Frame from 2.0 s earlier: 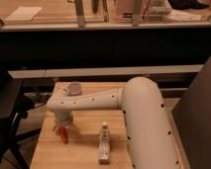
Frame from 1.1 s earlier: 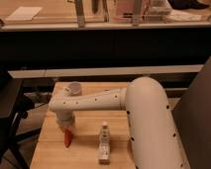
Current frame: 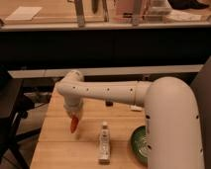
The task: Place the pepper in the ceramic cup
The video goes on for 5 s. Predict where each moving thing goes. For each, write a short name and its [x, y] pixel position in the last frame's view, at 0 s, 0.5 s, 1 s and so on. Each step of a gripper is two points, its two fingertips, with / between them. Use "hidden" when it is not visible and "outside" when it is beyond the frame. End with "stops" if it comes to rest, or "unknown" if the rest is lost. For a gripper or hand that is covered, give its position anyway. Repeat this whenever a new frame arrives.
red pepper: [75, 124] [79, 118] [82, 113] [82, 108] [81, 103] [79, 99] [78, 97] [77, 96] [76, 94] [75, 93] [74, 92]
robot's right gripper: [73, 120]/[71, 119] [76, 114]/[75, 114] [80, 110]/[78, 110] [82, 104]/[80, 103] [81, 99]/[80, 98] [79, 96]/[77, 95] [78, 94]/[76, 93] [77, 92]/[76, 92] [76, 90]/[75, 90] [75, 89]/[74, 89] [74, 88]/[72, 88]

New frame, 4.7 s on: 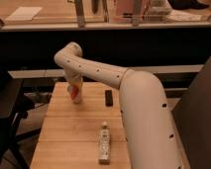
red pepper: [75, 92] [74, 91] [74, 90] [74, 90] [75, 89] [75, 88] [75, 87] [76, 87] [76, 86] [76, 85] [77, 85]
robot's right gripper: [74, 89]/[73, 88] [74, 87]/[73, 87] [74, 87]/[72, 86] [75, 87]/[72, 86] [76, 86]/[73, 85] [76, 85]/[73, 84] [76, 84]/[74, 83] [77, 84]/[74, 83] [77, 83]/[74, 82] [78, 82]/[75, 81] [79, 82]/[75, 80]

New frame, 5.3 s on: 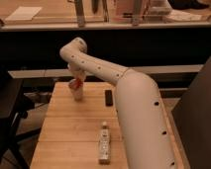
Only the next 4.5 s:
robot's right gripper: [79, 81]/[75, 80] [81, 81]/[76, 79] [80, 80]/[77, 78] [80, 80]/[77, 78] [81, 80]/[76, 77] [82, 80]/[76, 77] [83, 80]/[76, 76] [83, 80]/[76, 75] [86, 81]/[73, 74] [86, 81]/[73, 74]

